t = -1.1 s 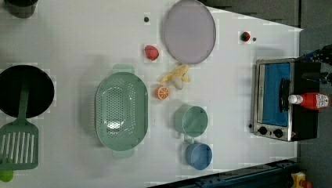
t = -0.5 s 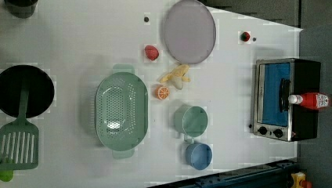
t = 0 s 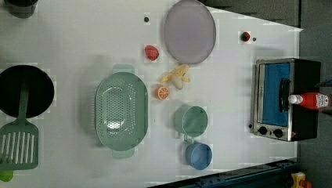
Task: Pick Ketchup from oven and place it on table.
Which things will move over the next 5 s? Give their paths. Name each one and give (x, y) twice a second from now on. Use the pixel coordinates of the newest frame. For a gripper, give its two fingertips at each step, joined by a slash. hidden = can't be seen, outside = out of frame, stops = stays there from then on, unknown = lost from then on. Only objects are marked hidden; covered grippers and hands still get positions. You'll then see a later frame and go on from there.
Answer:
red plush ketchup bottle: (311, 100) (311, 100) (311, 100) (311, 100) (311, 100) (326, 102) hidden (271, 84) (230, 93) (223, 92) (218, 93)
black robot gripper: (315, 86)/(329, 112) (320, 90)/(329, 112) (325, 94)/(329, 112) (323, 94)/(324, 111) (317, 91)/(317, 110) outside outside (265, 72)/(282, 90) (225, 83)/(240, 96) (221, 78)/(233, 94) (234, 65)/(244, 84)

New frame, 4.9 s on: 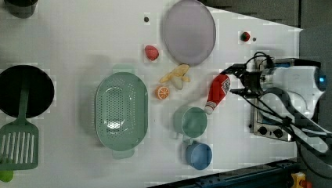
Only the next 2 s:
black robot gripper: (219, 74)/(230, 91) (279, 53)/(285, 76) (322, 59)/(324, 85) (311, 70)/(323, 95) (309, 71)/(322, 96)

